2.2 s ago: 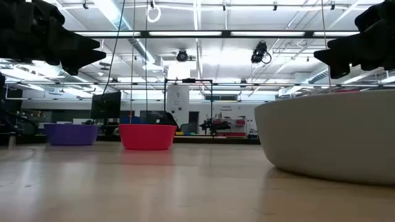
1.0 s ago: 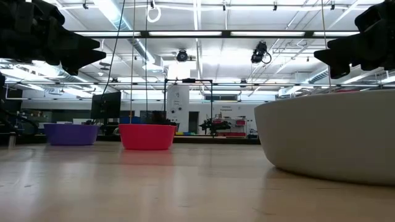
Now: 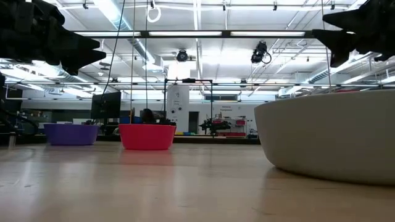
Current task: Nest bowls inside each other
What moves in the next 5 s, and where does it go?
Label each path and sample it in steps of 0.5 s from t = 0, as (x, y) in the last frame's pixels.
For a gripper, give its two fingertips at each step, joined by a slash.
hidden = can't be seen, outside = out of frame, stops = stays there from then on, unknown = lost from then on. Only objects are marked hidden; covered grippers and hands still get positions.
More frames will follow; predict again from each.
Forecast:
robot's left gripper: (105, 55)/(99, 45) (105, 54)/(98, 44) (103, 54)/(93, 43) (104, 60)/(95, 53) (106, 71)/(99, 66) stops
robot's right gripper: (322, 19)/(311, 32) (326, 13)/(314, 29) (309, 55)/(305, 64) (303, 65)/(302, 70) (303, 111)/(304, 111) (299, 124)/(300, 124) (292, 127)/(293, 126) (302, 137)/(303, 136) (303, 140)/(303, 140) (281, 110)/(281, 110) (293, 57)/(293, 57)

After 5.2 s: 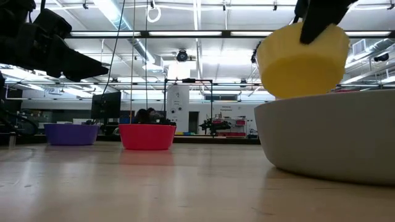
purple bowl: (72, 134) (72, 134) (72, 134) (72, 134) (72, 134) (72, 134) (73, 134) (79, 134) (86, 134) stops
robot's left gripper: (106, 73)/(99, 68) (106, 73)/(99, 68) (106, 73)/(99, 69) (109, 77)/(104, 72) (115, 93)/(119, 92) (93, 112)/(99, 115) (84, 114)/(91, 118) (82, 127)/(90, 132) (98, 122)/(105, 126) (103, 120)/(110, 123) (103, 122)/(109, 124)
robot's right gripper: (306, 44)/(306, 44) (353, 75)/(353, 75) (327, 64)/(316, 82) (277, 79)/(274, 86) (270, 77)/(269, 79) (286, 24)/(289, 27) (329, 68)/(332, 68) (345, 99)/(349, 98) (350, 102)/(353, 102) (351, 103)/(354, 103) (354, 104)/(356, 104)

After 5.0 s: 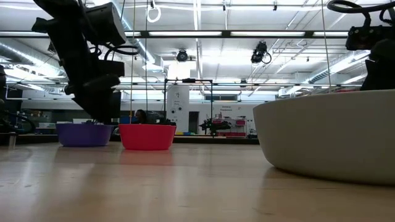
purple bowl: (85, 135) (85, 135) (119, 123) (152, 84) (192, 70) (234, 64) (243, 62) (245, 59) stops
red bowl: (147, 137) (147, 137) (156, 137) (162, 138) stops
robot's left gripper: (103, 122)/(109, 124) (99, 133)/(102, 134) (125, 122)/(125, 122) (158, 79)/(158, 79) (206, 53)/(206, 53) (243, 52)/(243, 52) (244, 50)/(244, 50) (246, 47)/(246, 47) (245, 42)/(245, 42) stops
robot's right gripper: (354, 104)/(356, 104) (354, 104)/(356, 104) (352, 103)/(355, 104) (347, 97)/(350, 102) (339, 89)/(343, 93) outside/(389, 6) outside outside outside (337, 3)/(310, 18) (349, 3)/(324, 16)

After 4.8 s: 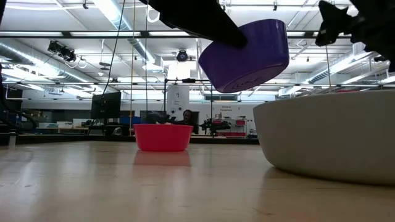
purple bowl: (244, 56) (250, 50) (265, 35) (352, 86) hidden hidden hidden hidden hidden hidden hidden
red bowl: (163, 138) (163, 138) (163, 138) (163, 138) (163, 138) (163, 138) (165, 137) (168, 137) (186, 114) (229, 62) (274, 40)
robot's left gripper: (243, 43)/(243, 43) (241, 46)/(241, 46) (260, 10)/(260, 10) (345, 75)/(345, 75) (333, 98)/(337, 97) (269, 61)/(268, 62) (184, 108)/(181, 117) (171, 133)/(170, 137) (189, 121)/(189, 121) (232, 21)/(232, 21) (274, 24)/(274, 24)
robot's right gripper: outside/(320, 4) (318, 47)/(305, 57) (313, 61)/(301, 70) (312, 64)/(300, 73) (311, 68)/(299, 78) stops

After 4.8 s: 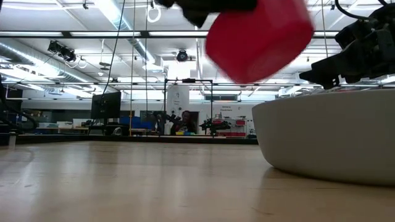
red bowl: (260, 35) (295, 49) hidden hidden hidden hidden hidden hidden hidden hidden hidden
large white bowl: (355, 138) (351, 138) (340, 137) (327, 137) (314, 136) stops
robot's left gripper: outside (294, 23)/(294, 23) (297, 31)/(297, 31) (296, 92)/(296, 92) (295, 83)/(294, 77) (165, 62)/(145, 61) (13, 74)/outside outside outside outside (8, 65)/(8, 65)

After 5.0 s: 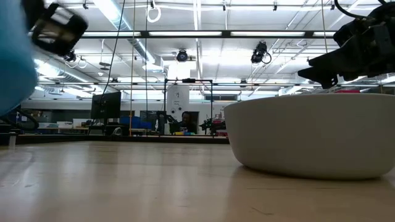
blue bowl: (1, 57) (81, 0) (96, 35) (100, 36) (104, 38) (158, 36) (229, 35) (250, 44) (258, 56) (261, 60) (266, 66)
robot's left gripper: (8, 65)/(8, 65) outside (108, 42)/(108, 42) (95, 47)/(95, 47) (107, 54)/(107, 54) (168, 44)/(168, 44) (236, 32)/(236, 32) (266, 49)/(266, 49) (263, 66)/(263, 66) (267, 63)/(267, 63) (268, 65)/(268, 65)

